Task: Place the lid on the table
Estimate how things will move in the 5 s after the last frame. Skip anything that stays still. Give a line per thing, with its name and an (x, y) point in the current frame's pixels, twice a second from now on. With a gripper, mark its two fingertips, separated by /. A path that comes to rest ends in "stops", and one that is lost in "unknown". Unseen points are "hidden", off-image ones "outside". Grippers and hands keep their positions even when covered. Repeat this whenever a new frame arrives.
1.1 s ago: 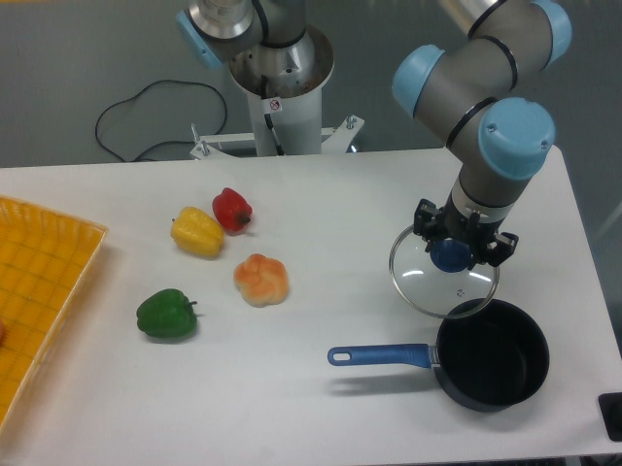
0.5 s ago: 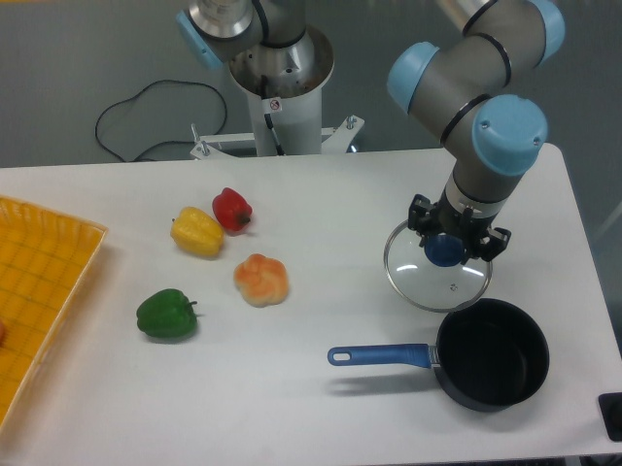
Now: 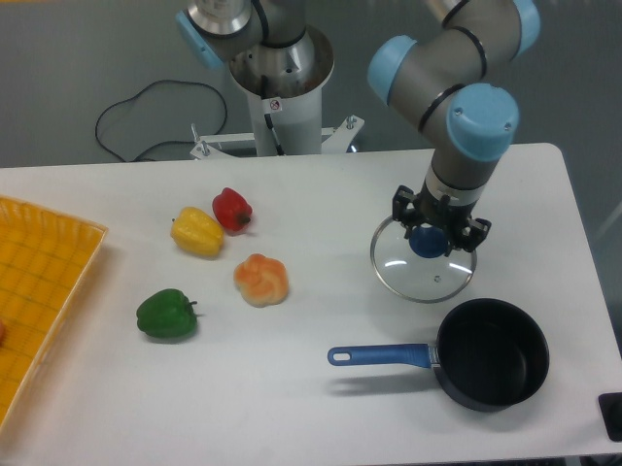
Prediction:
glass lid with blue knob: (423, 258) (385, 251) (355, 250) (340, 245) (337, 249) (338, 252) (336, 253) (332, 255) stops
gripper: (444, 251)/(413, 237) (403, 244)/(374, 229) (371, 245)/(344, 230) (355, 238)/(328, 223) (353, 244)/(328, 229) (352, 246)/(327, 231) (353, 247)/(328, 232) (347, 250)/(321, 235) (345, 251)/(319, 235) (344, 252)/(318, 236) (350, 254)/(314, 232)

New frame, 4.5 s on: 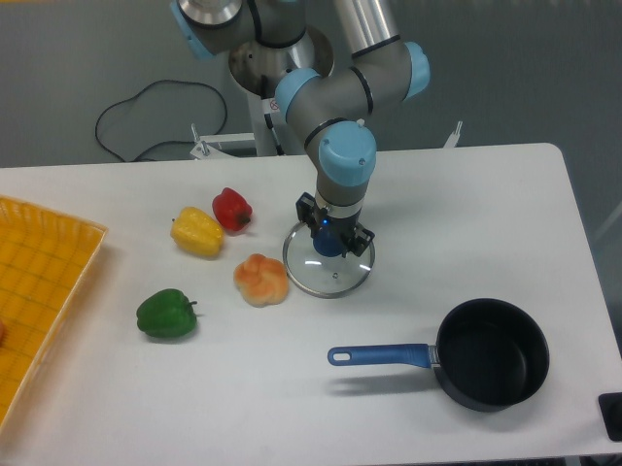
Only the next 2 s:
gripper: (344, 252)/(318, 236) (350, 254)/(314, 232) (355, 255)/(315, 230) (381, 253)/(335, 228) (449, 262)/(402, 229)

